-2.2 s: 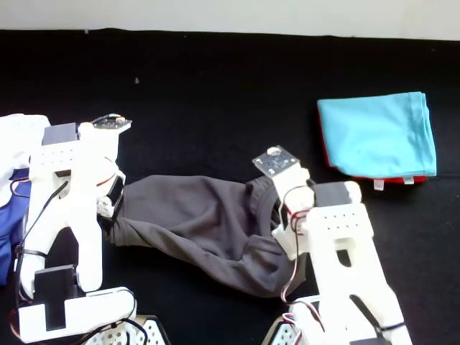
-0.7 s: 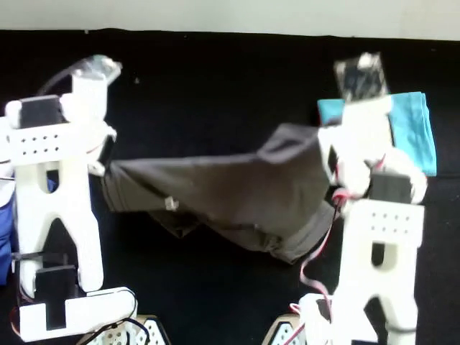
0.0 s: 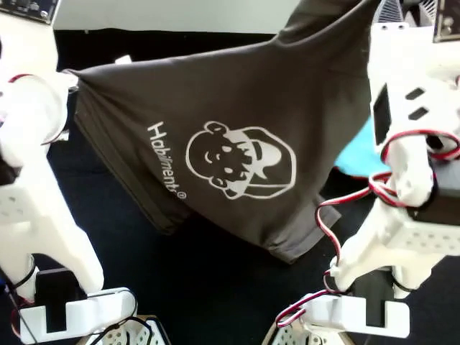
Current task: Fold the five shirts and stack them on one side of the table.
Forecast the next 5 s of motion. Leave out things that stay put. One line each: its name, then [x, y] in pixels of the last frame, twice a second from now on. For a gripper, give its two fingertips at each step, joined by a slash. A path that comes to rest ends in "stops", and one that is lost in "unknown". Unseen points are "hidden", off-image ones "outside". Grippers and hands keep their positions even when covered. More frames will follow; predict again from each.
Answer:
dark gray printed T-shirt: [237, 126] [241, 119] [253, 165] [248, 179] [234, 166] [228, 177] [221, 188] [224, 195] [229, 201] [233, 203] [233, 204]
left gripper: [69, 78]/[65, 75] [29, 88]/[24, 88] [24, 119]/[19, 120] [35, 128]/[29, 129] [79, 99]/[74, 98] [92, 118]/[87, 116] [105, 136]/[100, 134] [108, 169]/[104, 168] [110, 207]/[105, 205] [123, 229]/[118, 227] [128, 243]/[121, 239]
right gripper: [392, 0]/[402, 0] [436, 0]/[445, 0] [459, 68]/[459, 69] [432, 77]/[435, 78] [374, 24]/[382, 24] [337, 74]/[343, 74] [299, 125]/[304, 124] [302, 170]/[307, 169] [316, 215]/[321, 214] [328, 232]/[333, 231] [322, 246]/[330, 244]

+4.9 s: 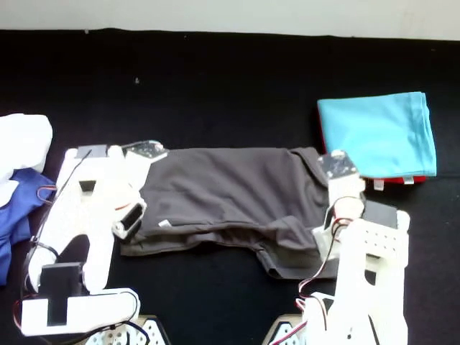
dark gray printed T-shirt: [234, 204] [231, 205] [230, 205] [230, 205] [223, 193] [214, 189] [214, 189] [212, 190] [210, 192] [208, 192] [204, 193]
left gripper: [126, 239]/[122, 238] [136, 256]/[115, 243] [105, 185]/[85, 180] [143, 181]/[131, 175] [120, 157]/[116, 156] [103, 154]/[98, 152] [108, 174]/[95, 170] [104, 182]/[92, 178] [93, 192]/[84, 189] [91, 215]/[81, 211] [83, 227]/[75, 224]
right gripper: [325, 244]/[330, 244] [313, 250]/[329, 244] [323, 194]/[344, 188] [298, 177]/[315, 173] [296, 154]/[301, 152] [284, 147]/[290, 145] [290, 144]/[307, 141] [296, 151]/[311, 148] [310, 131]/[324, 129] [291, 117]/[305, 114] [273, 165]/[287, 160]

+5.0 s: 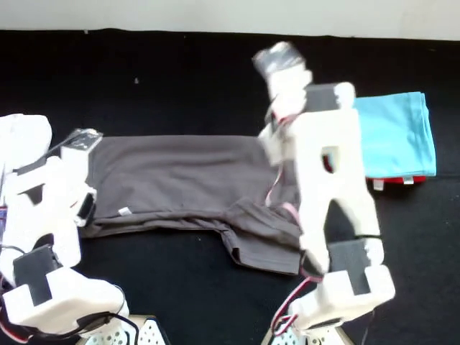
dark gray printed T-shirt: [204, 193] [202, 193] [200, 193] [199, 193] [199, 193] [199, 193] [199, 193] [198, 192] [189, 182] stops
left gripper: [83, 227]/[75, 224] [82, 226]/[74, 223] [81, 226]/[73, 222] [81, 226]/[73, 222] [81, 226]/[73, 222] [81, 226]/[73, 222] [81, 226]/[73, 222] [81, 226]/[73, 222] [81, 226]/[73, 222] [81, 226]/[73, 222] [83, 217]/[69, 214]
right gripper: [273, 165]/[287, 160] [245, 211]/[256, 205] [234, 236]/[244, 229] [228, 250]/[238, 242] [230, 261]/[240, 253] [239, 268]/[248, 260] [251, 266]/[257, 261] [259, 254]/[264, 251] [266, 188]/[270, 185] [270, 148]/[275, 146] [271, 152]/[286, 147]

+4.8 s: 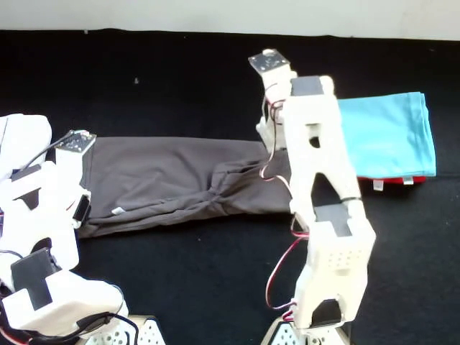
dark gray printed T-shirt: [188, 181] [188, 181] [188, 181] [188, 181] [171, 183] [167, 183] [185, 181] [208, 178] [213, 177] stops
left gripper: [81, 226]/[73, 222] [86, 203]/[62, 202] [94, 191]/[65, 191] [99, 191]/[82, 189] [77, 186]/[69, 184] [80, 172]/[75, 171] [134, 155]/[129, 152] [219, 166]/[215, 163] [242, 165]/[232, 158] [227, 159]/[216, 152] [233, 175]/[225, 170]
right gripper: [270, 149]/[284, 144] [273, 157]/[288, 151] [279, 174]/[294, 168] [286, 191]/[301, 185] [297, 214]/[312, 209] [309, 238]/[323, 236] [318, 259]/[331, 257] [322, 263]/[329, 262] [325, 263]/[331, 262] stops

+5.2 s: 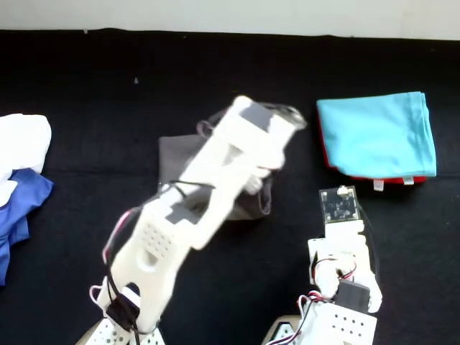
left gripper: [249, 189]/[241, 184] [212, 175]/[205, 170] [216, 185]/[209, 180] [252, 205]/[245, 200] [259, 210]/[252, 205] [253, 201]/[246, 196] [256, 200]/[250, 195] [241, 157]/[234, 152] [250, 149]/[243, 145] [202, 133]/[194, 129] [122, 165]/[113, 163]
right gripper: [326, 262]/[332, 262] [326, 262]/[332, 262] [326, 262]/[332, 262] [326, 262]/[332, 262] [326, 262]/[332, 262] [326, 262]/[332, 262] [326, 262]/[332, 262] [326, 262]/[332, 262] [326, 262]/[332, 262] [329, 258]/[336, 257] [294, 196]/[318, 194]

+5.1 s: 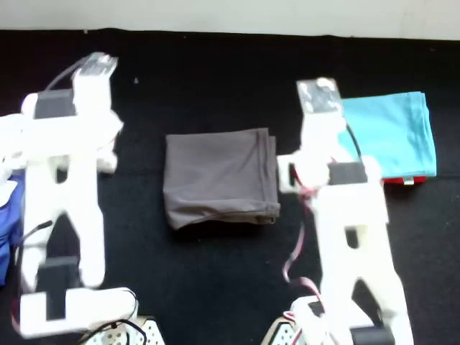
dark gray printed T-shirt: [221, 178] [221, 178] [221, 177] [244, 164] [291, 150] [318, 147] [343, 132] [371, 129] [376, 130] [381, 131] [385, 126]
left gripper: [106, 171]/[97, 170] [84, 217]/[76, 218] [84, 220]/[76, 221] stops
right gripper: [287, 183]/[315, 182] [242, 171]/[272, 170] [247, 172]/[264, 170] [275, 153]/[282, 153] [325, 137]/[331, 138] [348, 137]/[354, 138] [364, 124]/[370, 124] [399, 127]/[405, 128] [406, 124]/[412, 125] [420, 116]/[428, 117] [420, 96]/[430, 98]

